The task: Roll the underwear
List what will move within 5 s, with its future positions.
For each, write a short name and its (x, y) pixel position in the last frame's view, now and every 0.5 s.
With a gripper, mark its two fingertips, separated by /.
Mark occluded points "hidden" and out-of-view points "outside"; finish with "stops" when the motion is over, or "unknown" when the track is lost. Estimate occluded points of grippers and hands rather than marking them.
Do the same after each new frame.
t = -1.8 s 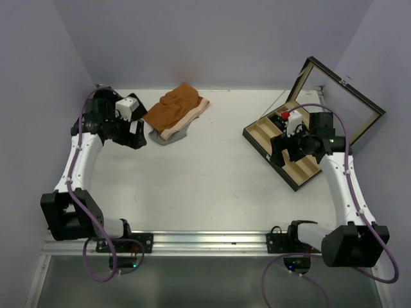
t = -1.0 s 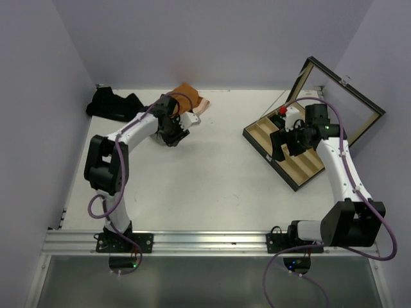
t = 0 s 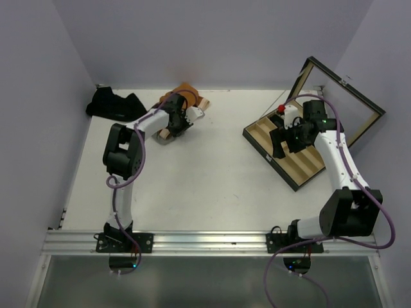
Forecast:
grey underwear: (171, 127) (183, 113) (180, 112) (189, 163) (192, 172) (191, 167) (191, 167) (191, 167) (191, 167) (192, 166) (194, 164)
robot's left gripper: (177, 132)/(179, 135) (178, 111)/(178, 111) (181, 92)/(181, 92) (188, 144)/(188, 144) (194, 146)/(196, 147) (156, 137)/(163, 141) (162, 170)/(168, 173) (164, 175)/(169, 176) (169, 172)/(172, 172) (166, 169)/(166, 169) (159, 155)/(159, 155)
robot's right gripper: (274, 156)/(293, 147) (274, 155)/(292, 146) (272, 151)/(290, 141) (266, 152)/(281, 139) (250, 164)/(260, 155) (228, 162)/(234, 159) (203, 171)/(210, 170) (199, 167)/(205, 167) (200, 165)/(202, 165) (208, 160)/(209, 160) (225, 154)/(225, 154)

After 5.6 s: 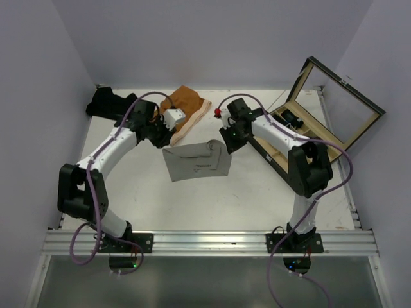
grey underwear: (197, 160) (197, 160) (197, 161) (195, 164) (201, 168) (202, 167) (202, 171) (204, 172) stops
robot's left gripper: (167, 140)/(170, 144) (180, 165)/(182, 169) (173, 169)/(176, 174) (158, 170)/(161, 175) (162, 170)/(165, 177) (176, 174)/(179, 179) (167, 177)/(170, 183) (173, 162)/(176, 169) (194, 165)/(196, 171) (201, 167)/(202, 170) (207, 152)/(207, 153)
robot's right gripper: (229, 153)/(232, 151) (227, 168)/(227, 168) (227, 169)/(227, 169) (227, 169)/(227, 169) (229, 176)/(229, 176) (231, 173)/(231, 172) (233, 175)/(233, 175) (232, 175)/(233, 174) (239, 166)/(239, 166) stops

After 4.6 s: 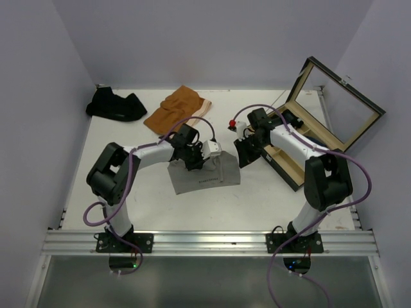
robot's left gripper: (202, 167)/(202, 168) (205, 139)/(207, 142) (182, 144)/(186, 150) (179, 180)/(181, 186) (170, 182)/(171, 189) (175, 175)/(177, 182) (173, 178)/(175, 184) (170, 179)/(173, 187) (172, 174)/(175, 181) (168, 178)/(171, 185) (172, 158)/(175, 165)
robot's right gripper: (240, 167)/(241, 166) (239, 168)/(240, 167) (241, 173)/(242, 173) (242, 181)/(243, 180) (243, 181)/(244, 181) (229, 177)/(230, 176) (233, 186)/(234, 185) (238, 188)/(239, 187) (233, 186)/(234, 185) (231, 191)/(232, 189) (222, 169)/(223, 168)

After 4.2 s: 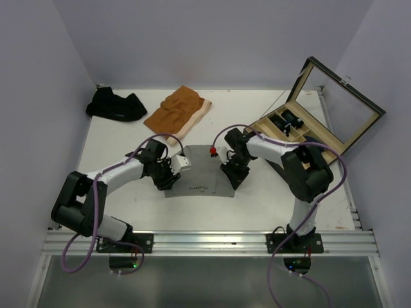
robot's left gripper: (168, 181)/(171, 188) (173, 165)/(176, 172) (168, 159)/(171, 166) (166, 168)/(170, 174) (161, 166)/(166, 170) (165, 166)/(165, 166) (175, 150)/(176, 150) (175, 147)/(178, 150) (173, 149)/(176, 152) (175, 148)/(178, 151) (176, 150)/(179, 152)
robot's right gripper: (234, 188)/(235, 187) (222, 186)/(223, 184) (228, 176)/(228, 175) (214, 203)/(214, 201) (215, 172)/(216, 170) (223, 188)/(224, 188) (212, 191)/(213, 189) (223, 180)/(223, 180) (214, 184)/(215, 183) (202, 144)/(207, 141) (203, 144)/(207, 142)

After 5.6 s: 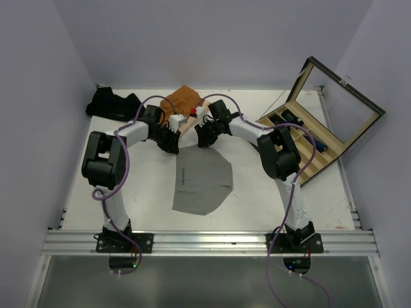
grey underwear: (201, 179) (201, 179) (201, 178) (201, 171) (201, 172) (200, 180) (200, 185) (198, 188) stops
robot's left gripper: (176, 150)/(178, 152) (177, 150)/(179, 151) (180, 148)/(180, 148) (181, 143)/(181, 143) (180, 140)/(180, 140) (178, 161)/(178, 161) (174, 178)/(174, 178) (167, 183)/(168, 188) (170, 167)/(173, 173) (177, 168)/(180, 173) (177, 165)/(180, 172)
robot's right gripper: (199, 146)/(200, 145) (200, 146)/(200, 146) (200, 145)/(200, 145) (202, 136)/(202, 136) (203, 142)/(204, 142) (203, 171)/(204, 171) (200, 192)/(200, 191) (202, 198)/(203, 195) (226, 177)/(228, 176) (228, 180)/(229, 178) (228, 181)/(230, 179)

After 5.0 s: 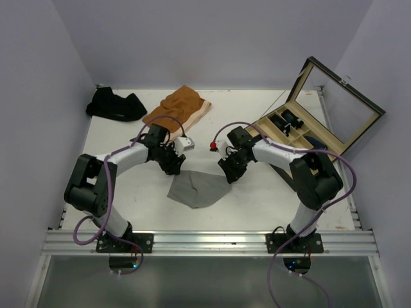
grey underwear: (198, 188) (198, 188) (198, 188) (198, 169) (197, 150) (197, 139) (197, 171) (196, 187) stops
robot's left gripper: (176, 167)/(180, 173) (180, 163)/(182, 170) (180, 170)/(181, 173) (179, 169)/(179, 169) (180, 152)/(180, 152) (176, 125)/(176, 125) (173, 177)/(173, 178) (175, 173)/(175, 179) (180, 165)/(182, 168) (181, 166)/(183, 169) (178, 165)/(180, 170)
robot's right gripper: (229, 182)/(230, 179) (227, 180)/(231, 173) (226, 180)/(228, 176) (225, 176)/(225, 176) (225, 169)/(225, 169) (222, 134)/(222, 133) (231, 195)/(230, 189) (224, 186)/(223, 184) (226, 210)/(226, 208) (226, 199)/(226, 194) (208, 160)/(209, 158)

